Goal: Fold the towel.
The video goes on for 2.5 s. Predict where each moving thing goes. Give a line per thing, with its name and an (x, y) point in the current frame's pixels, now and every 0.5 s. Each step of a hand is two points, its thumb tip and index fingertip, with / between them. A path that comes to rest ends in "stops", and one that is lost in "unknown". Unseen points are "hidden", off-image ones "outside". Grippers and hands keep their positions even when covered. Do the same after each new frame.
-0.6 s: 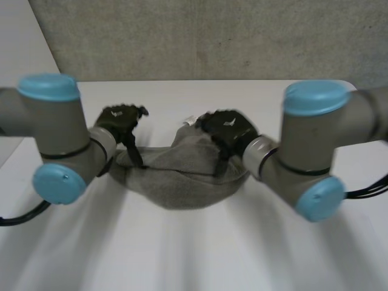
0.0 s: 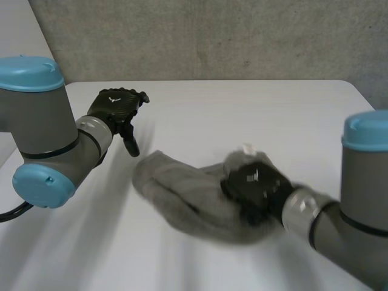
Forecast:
gray towel: (207, 194) (206, 149) (205, 103) (200, 104) (217, 183) (212, 183)
left robot hand: (135, 154)/(147, 101) (127, 125)/(134, 86) (119, 96)/(121, 71) (115, 124)/(122, 101) (124, 217)/(147, 173) (140, 186)/(154, 143)
right robot hand: (252, 222)/(224, 188) (264, 151)/(242, 121) (277, 80)/(261, 55) (287, 95)/(270, 63) (298, 198)/(266, 146) (266, 196)/(235, 142)

